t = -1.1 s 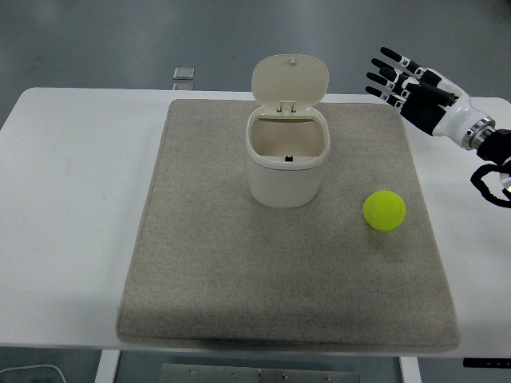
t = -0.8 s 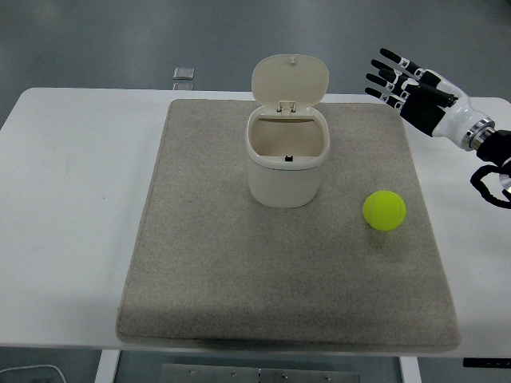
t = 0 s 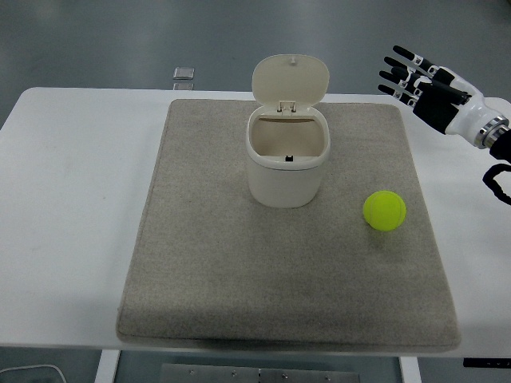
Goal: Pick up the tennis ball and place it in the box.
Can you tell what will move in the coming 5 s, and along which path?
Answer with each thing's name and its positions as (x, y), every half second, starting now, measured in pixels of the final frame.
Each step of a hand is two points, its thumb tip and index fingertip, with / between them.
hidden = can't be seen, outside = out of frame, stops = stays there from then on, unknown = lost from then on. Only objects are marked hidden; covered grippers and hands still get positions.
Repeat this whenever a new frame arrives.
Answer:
yellow-green tennis ball: (384, 211) (384, 211) (384, 211) (384, 211) (384, 211) (382, 211) (375, 213) (375, 205) (357, 163) (317, 127) (315, 120)
black and white five-fingered robot hand: (419, 85)/(394, 48) (434, 85)/(408, 41) (403, 128)/(392, 75) (395, 190)/(369, 137) (395, 221)/(363, 172) (395, 231)/(362, 186) (386, 231)/(359, 194) (387, 221)/(360, 185) (370, 181)/(341, 141) (330, 147)/(299, 104) (325, 140)/(301, 97)

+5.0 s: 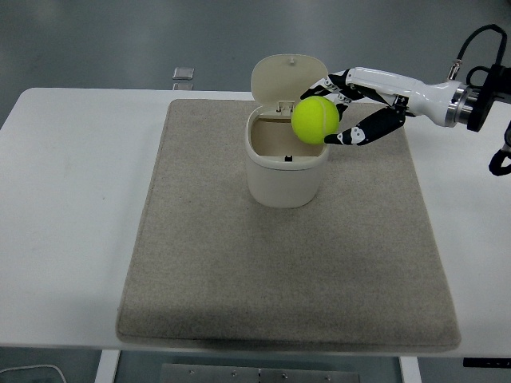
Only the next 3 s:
yellow-green tennis ball: (315, 120) (304, 128) (290, 135) (281, 147) (280, 153) stops
black and white five-fingered robot hand: (325, 140)/(301, 97) (313, 146)/(291, 105) (316, 144)/(292, 97) (338, 143)/(314, 92) (376, 130)/(350, 81) (417, 100)/(385, 54) (409, 108)/(386, 71)

